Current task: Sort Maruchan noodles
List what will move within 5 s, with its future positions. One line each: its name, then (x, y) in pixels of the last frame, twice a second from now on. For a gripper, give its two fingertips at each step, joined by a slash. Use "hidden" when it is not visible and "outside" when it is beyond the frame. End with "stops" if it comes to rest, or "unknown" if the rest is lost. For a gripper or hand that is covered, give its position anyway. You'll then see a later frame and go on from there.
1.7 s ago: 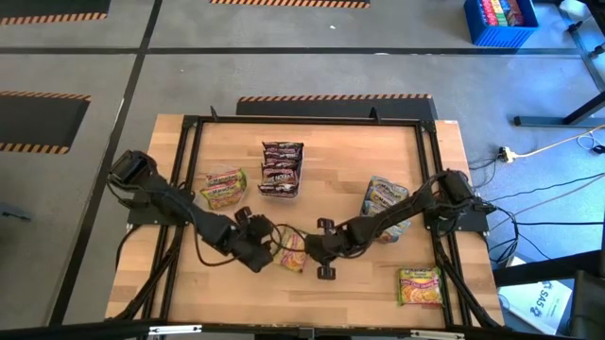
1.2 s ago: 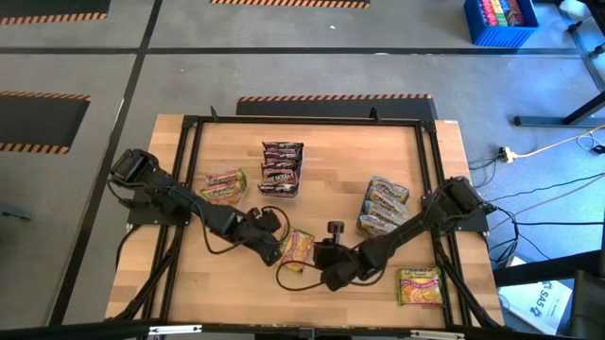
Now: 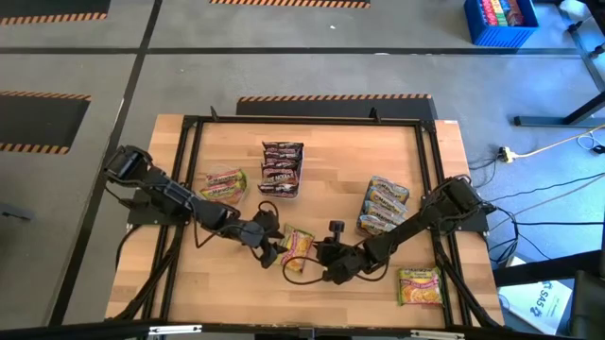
green and pink noodle packet: (296, 249) (295, 248) (294, 248) (296, 248) (297, 247) (299, 246) (298, 244) (281, 235) (248, 215) (226, 201) (225, 199)
robot's left gripper: (284, 239)/(288, 251) (283, 235)/(288, 251) (274, 233)/(282, 247) (279, 237)/(286, 251) (286, 240)/(295, 250) (295, 246)/(300, 253) (296, 245)/(299, 252) (281, 236)/(282, 244) (248, 215)/(248, 223) (214, 195)/(216, 204) (215, 200)/(215, 209)
robot's right gripper: (313, 245)/(314, 244) (313, 245)/(313, 244) (309, 247)/(309, 246) (306, 247)/(306, 246) (306, 247)/(306, 246) (306, 246)/(306, 245) (320, 252)/(320, 251) stops

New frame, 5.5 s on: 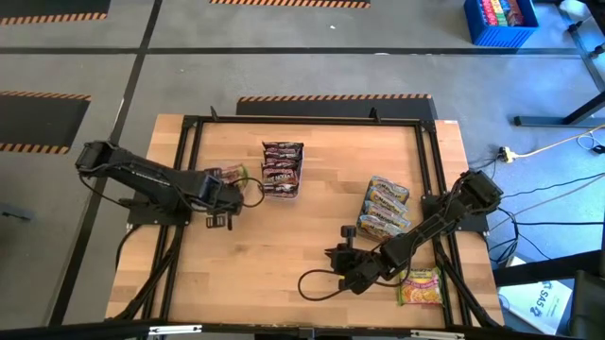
green and pink noodle packet: (225, 195) (226, 185) stops
green and pink noodle packet: (420, 286) (420, 286) (420, 286) (420, 286) (419, 287) (419, 288) (413, 289) (385, 295) (336, 277) (310, 250) (311, 249)
clear tub of green and pink noodle packets: (222, 191) (226, 173) stops
robot's left gripper: (221, 195)/(221, 204) (222, 183)/(224, 192) (221, 179)/(224, 190) (215, 167)/(222, 180) (219, 169)/(226, 181) (255, 195)/(259, 209) (263, 225)/(264, 241) (264, 232)/(265, 247) (269, 237)/(271, 252) (285, 246)/(287, 261) (288, 248)/(290, 262)
robot's right gripper: (325, 253)/(325, 252) (325, 253)/(325, 252) (325, 253)/(325, 252) (325, 253)/(325, 252) (324, 258)/(324, 257) (358, 284)/(358, 282) (420, 285)/(420, 284) (385, 286)/(385, 285) (337, 273)/(337, 272) (312, 248)/(313, 247) (330, 253)/(331, 252)

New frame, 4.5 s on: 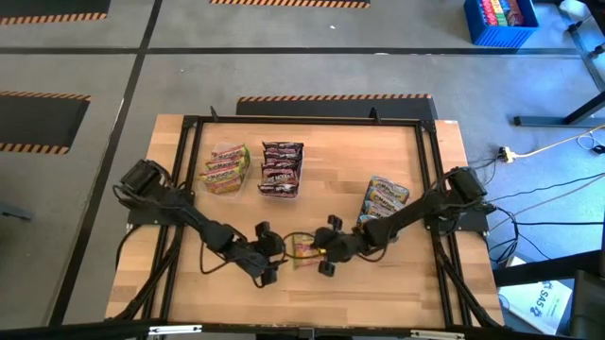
green and pink noodle packet: (310, 250) (311, 249) (313, 248) (313, 247) (313, 248) (307, 247) (300, 245) (296, 241) (295, 238) (296, 243) (300, 244)
robot's left gripper: (285, 246)/(287, 261) (288, 248)/(290, 262) (294, 241)/(296, 256) (292, 239)/(295, 253) (292, 243)/(295, 257) (292, 242)/(294, 256) (284, 246)/(286, 261) (283, 243)/(285, 258) (285, 243)/(287, 257) (288, 248)/(289, 263) (280, 255)/(280, 271)
robot's right gripper: (312, 248)/(313, 247) (330, 253)/(331, 252) (330, 252)/(338, 239) (326, 251)/(334, 238) (333, 265)/(342, 250) (319, 262)/(328, 247) (306, 259)/(315, 244) (298, 250)/(307, 235) (293, 248)/(302, 233) (296, 246)/(301, 236) (298, 248)/(300, 241)

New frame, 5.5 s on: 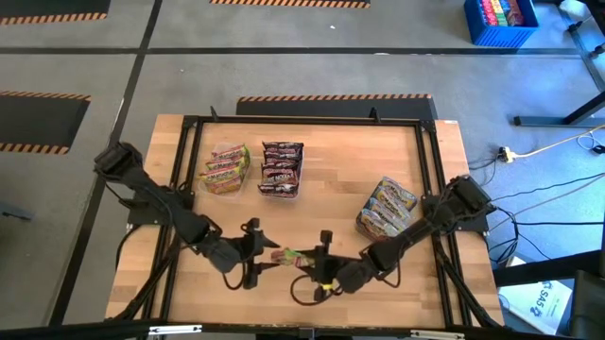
green and pink noodle packet: (293, 258) (289, 259) (266, 232) (239, 198) (225, 183) (221, 182) stops
robot's left gripper: (280, 247)/(280, 264) (289, 251)/(288, 267) (282, 253)/(281, 262) (240, 200)/(240, 210) (218, 177)/(220, 186) (221, 178)/(223, 186) (219, 188)/(221, 196) (218, 184)/(221, 196) (236, 180)/(240, 191) (262, 211)/(262, 216) (253, 209)/(253, 209)
robot's right gripper: (294, 263)/(295, 254) (289, 263)/(290, 254) (288, 270)/(289, 254) (300, 271)/(301, 249) (301, 270)/(303, 248) (304, 269)/(306, 248) (304, 272)/(305, 250) (304, 272)/(305, 250) (302, 274)/(304, 252) (322, 245)/(323, 235) (345, 224)/(345, 222)

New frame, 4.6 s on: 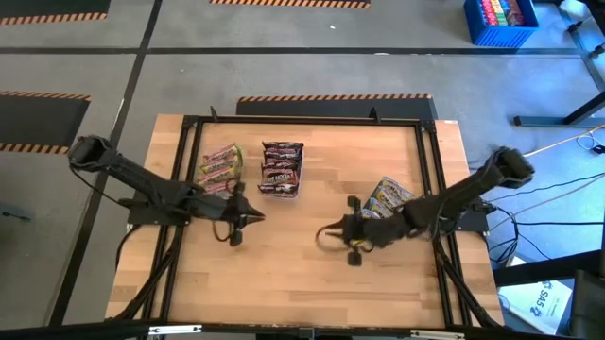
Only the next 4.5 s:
robot's left gripper: (265, 216)/(265, 218) (248, 206)/(248, 206) (240, 195)/(240, 196) stops
robot's right gripper: (325, 237)/(325, 232) (351, 218)/(351, 216) (370, 204)/(370, 202) (380, 199)/(380, 197) stops

